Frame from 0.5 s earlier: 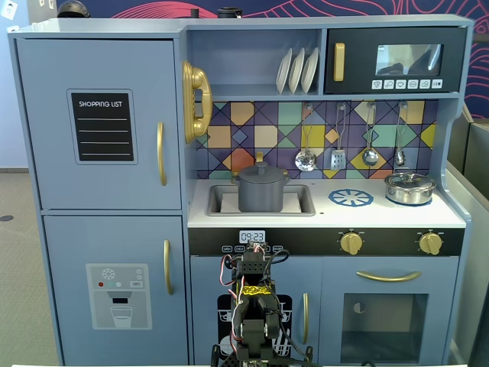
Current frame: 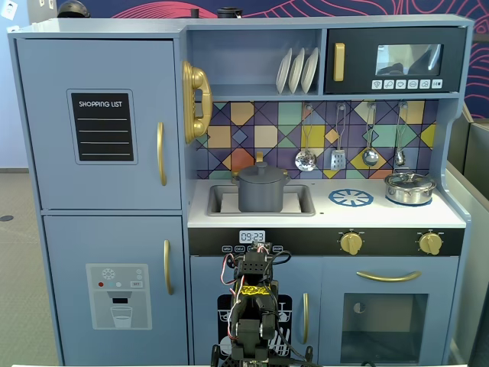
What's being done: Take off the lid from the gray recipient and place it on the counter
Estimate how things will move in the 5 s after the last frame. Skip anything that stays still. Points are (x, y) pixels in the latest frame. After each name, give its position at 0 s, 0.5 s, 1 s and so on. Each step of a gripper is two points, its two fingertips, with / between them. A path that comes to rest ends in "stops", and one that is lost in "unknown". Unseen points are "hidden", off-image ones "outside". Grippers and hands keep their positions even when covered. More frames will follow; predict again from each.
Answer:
gray pot lid: (261, 173) (261, 173) (261, 173) (261, 173) (261, 173) (261, 173) (261, 173) (263, 161) (299, 159) (338, 193) (342, 208)
black robot gripper: (253, 268)/(258, 269) (251, 223)/(260, 222) (249, 177)/(261, 176) (250, 168)/(267, 167) (254, 167)/(270, 167) (257, 166)/(270, 166) (256, 165)/(265, 165) (258, 154)/(267, 154) (293, 152)/(303, 154) (332, 186)/(342, 187) (338, 200)/(347, 201)

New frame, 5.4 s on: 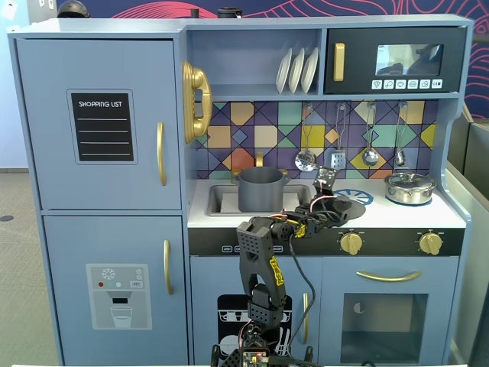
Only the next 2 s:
black robot gripper: (337, 200)/(350, 202) (334, 187)/(351, 188) (273, 210)/(287, 212) (254, 248)/(261, 249) (252, 267)/(256, 267)

